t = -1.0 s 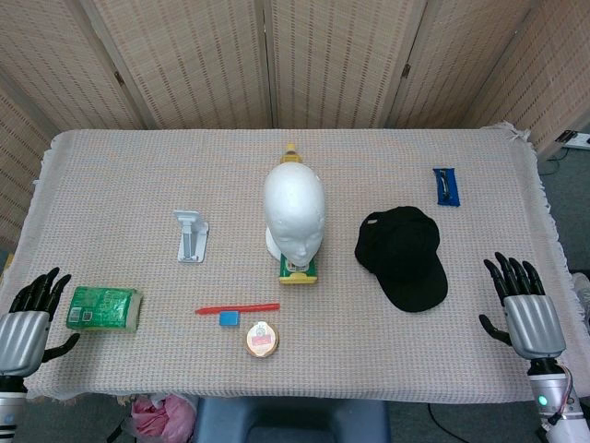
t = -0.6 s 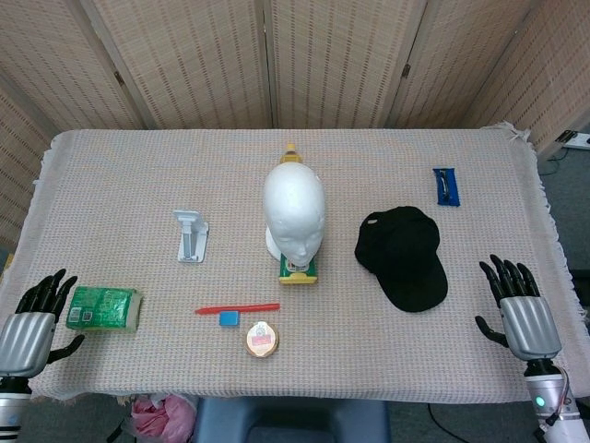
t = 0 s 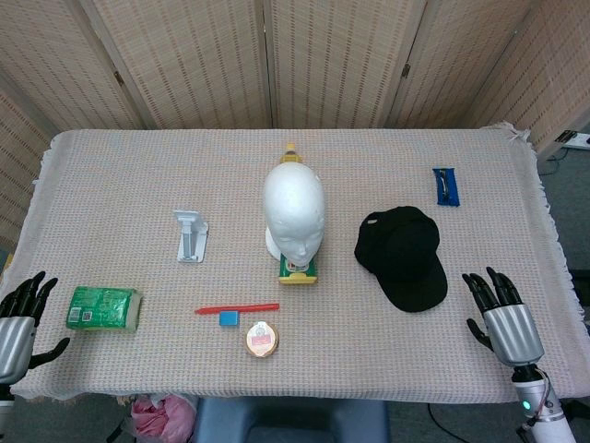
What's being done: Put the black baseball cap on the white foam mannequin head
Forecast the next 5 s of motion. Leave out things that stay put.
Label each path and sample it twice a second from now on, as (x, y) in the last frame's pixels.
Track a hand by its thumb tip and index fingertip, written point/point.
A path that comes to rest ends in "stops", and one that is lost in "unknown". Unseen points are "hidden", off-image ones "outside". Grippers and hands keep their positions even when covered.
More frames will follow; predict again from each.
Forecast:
black baseball cap: (402, 257) (402, 257) (402, 257) (401, 256) (399, 254) (397, 246) (410, 220) (421, 178) (368, 158) (315, 155) (313, 196)
left robot hand: (68, 340)/(56, 280) (65, 337)/(52, 276) (60, 338)/(47, 277) (55, 338)/(42, 277) (49, 336)/(35, 275) (41, 335)/(25, 274) (36, 339)/(17, 276) (36, 340)/(17, 277) (33, 340)/(13, 277) (26, 338)/(3, 275) (24, 341)/(0, 279)
right robot hand: (468, 320)/(464, 275) (442, 322)/(437, 281) (430, 312)/(427, 274) (426, 307)/(425, 271) (423, 301)/(422, 270) (424, 287)/(424, 265) (437, 253)/(438, 244) (444, 224)/(442, 213) (393, 210)/(389, 197) (334, 207)/(326, 192) (330, 245)/(324, 233)

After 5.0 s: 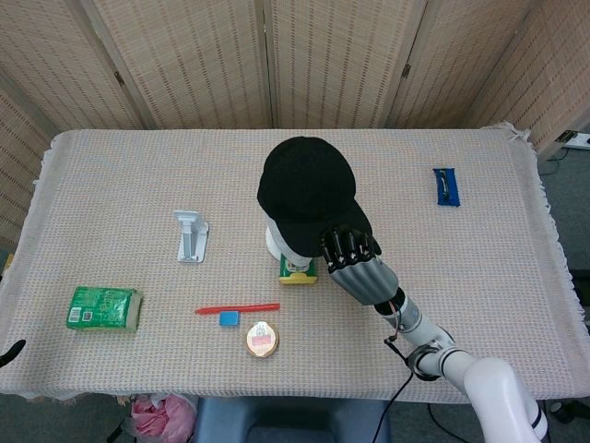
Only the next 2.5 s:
black baseball cap: (313, 196) (308, 213) (299, 218) stops
left robot hand: (24, 341)/(0, 279) (23, 342)/(0, 280) (20, 342)/(0, 280) (20, 341)/(0, 279) (28, 341)/(6, 278) (50, 341)/(36, 280)
right robot hand: (330, 245)/(324, 233) (324, 263)/(318, 253) (312, 263)/(305, 253) (312, 269)/(295, 252) (397, 286)/(384, 246) (474, 311)/(479, 256)

